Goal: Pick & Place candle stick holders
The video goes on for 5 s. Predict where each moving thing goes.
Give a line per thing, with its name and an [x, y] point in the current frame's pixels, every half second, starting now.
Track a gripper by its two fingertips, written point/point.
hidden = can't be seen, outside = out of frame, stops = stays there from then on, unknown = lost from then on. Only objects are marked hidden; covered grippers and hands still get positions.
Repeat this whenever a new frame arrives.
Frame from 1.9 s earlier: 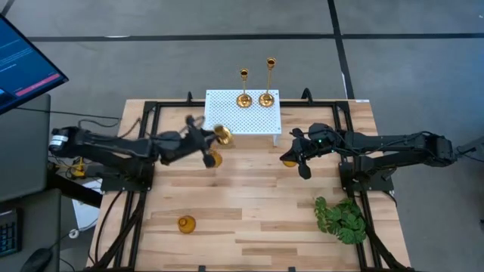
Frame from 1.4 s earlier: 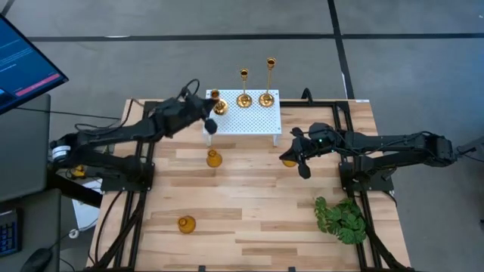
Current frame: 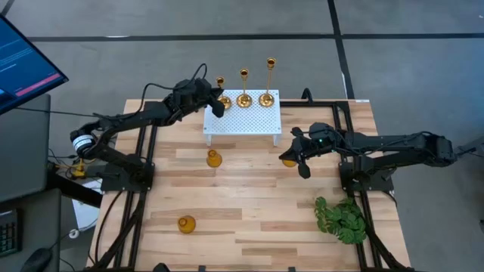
robot's left gripper: [222, 89]/[223, 89] [225, 88]/[225, 89] [221, 86]/[224, 89] [223, 87]/[226, 91] [223, 88]/[226, 91] [223, 87]/[226, 91] [222, 86]/[227, 90] [222, 85]/[229, 92] [221, 91]/[228, 98] [215, 106]/[220, 115] [210, 156]/[208, 166]

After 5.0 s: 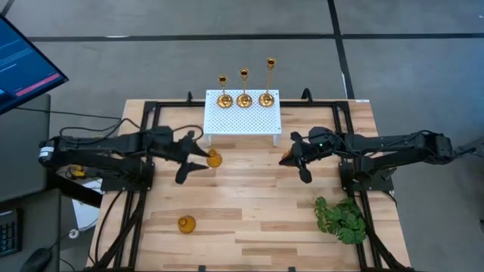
robot's left gripper: [210, 156]/[208, 166] [213, 162]/[211, 172] [213, 167]/[212, 171] [194, 164]/[194, 165] [195, 163]/[195, 164] [196, 162]/[196, 163] stops
robot's right gripper: [279, 164]/[279, 164] [279, 164]/[279, 163] [276, 161]/[276, 160] [275, 159]/[275, 159] [279, 154]/[279, 154] [290, 150]/[290, 150] [290, 161]/[290, 161] [284, 158]/[284, 158] [288, 156]/[288, 156] [283, 159]/[283, 159] [289, 156]/[289, 154]

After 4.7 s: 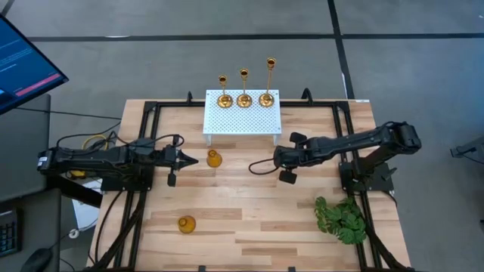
robot's right gripper: [284, 158]/[284, 158] [290, 157]/[291, 152] [296, 159]/[298, 153] [294, 159]/[295, 155] [297, 155]/[297, 154] [289, 137]/[289, 136] [275, 120]/[275, 119] [270, 118]/[270, 117] [266, 118]/[266, 117] [265, 116]/[265, 115] [265, 118]/[265, 113]

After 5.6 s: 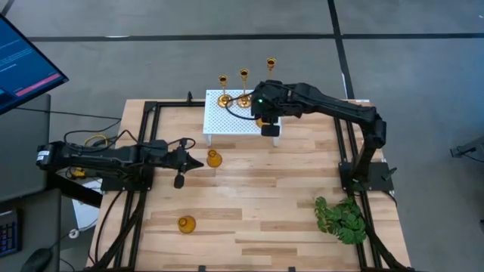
robot's left gripper: [204, 164]/[204, 165] [204, 164]/[203, 165] [204, 165]/[204, 165] [204, 165]/[204, 165] [204, 165]/[204, 165] [204, 154]/[204, 154] [212, 155]/[212, 155] [212, 153]/[213, 157] [215, 156]/[215, 162] [214, 157]/[215, 162] [211, 149]/[212, 155]
robot's right gripper: [263, 113]/[263, 107] [273, 124]/[273, 124] [268, 142]/[268, 142] [275, 147]/[275, 147] [282, 148]/[282, 148] [282, 152]/[282, 152] stops

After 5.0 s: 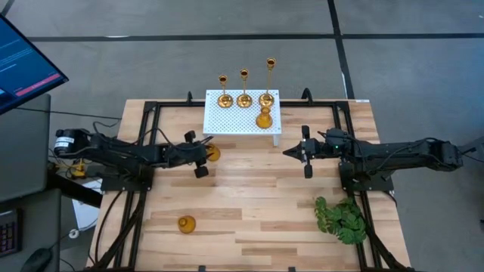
amber glass candle holder: [212, 153] [215, 163] [216, 169] stops
robot's left gripper: [211, 149]/[212, 155] [215, 162]/[216, 167] [216, 166]/[216, 170] [216, 156]/[216, 161] [214, 164]/[214, 168] [215, 164]/[215, 168] [215, 173]/[214, 177] [216, 168]/[215, 174] [216, 165]/[216, 172] [217, 166]/[217, 170] [216, 167]/[216, 168]

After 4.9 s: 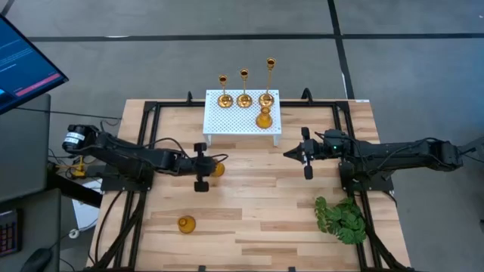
amber glass candle holder: [216, 168] [222, 174] [234, 143] [240, 121] [245, 115] [246, 118] [246, 119] stops
robot's left gripper: [216, 166]/[216, 167] [221, 167]/[221, 168] [230, 141]/[230, 142] [235, 112]/[235, 113] [244, 109]/[244, 109] [245, 113]/[245, 113] [241, 111]/[241, 112] [243, 114]/[243, 114] [244, 112]/[244, 115] [247, 108]/[247, 112] [244, 113]/[245, 117]

